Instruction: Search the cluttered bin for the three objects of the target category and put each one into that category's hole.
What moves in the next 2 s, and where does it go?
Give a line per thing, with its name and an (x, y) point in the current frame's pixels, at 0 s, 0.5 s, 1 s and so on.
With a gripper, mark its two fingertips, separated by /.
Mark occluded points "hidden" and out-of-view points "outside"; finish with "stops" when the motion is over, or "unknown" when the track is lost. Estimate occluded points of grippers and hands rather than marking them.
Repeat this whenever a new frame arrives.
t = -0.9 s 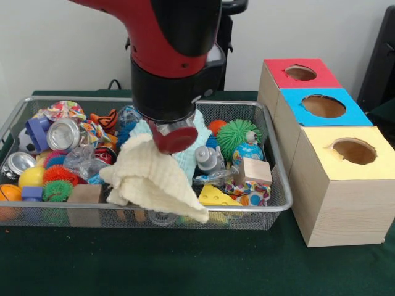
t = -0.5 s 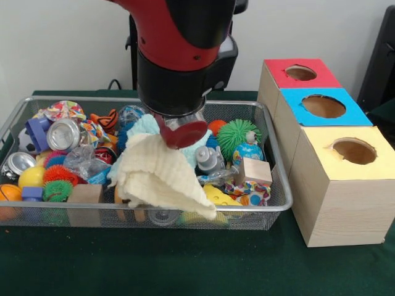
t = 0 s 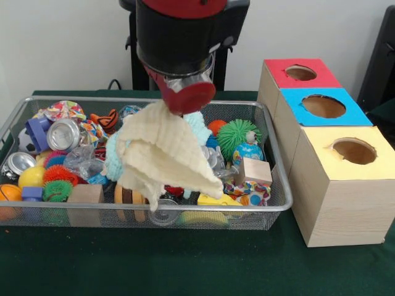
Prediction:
cream cloth: (164, 154) (203, 141) (278, 128) (291, 131) (317, 116)
gripper: (162, 127)/(162, 127) (200, 112)/(200, 112) (277, 103)/(277, 103) (291, 104)/(291, 104) (313, 90)/(313, 90)

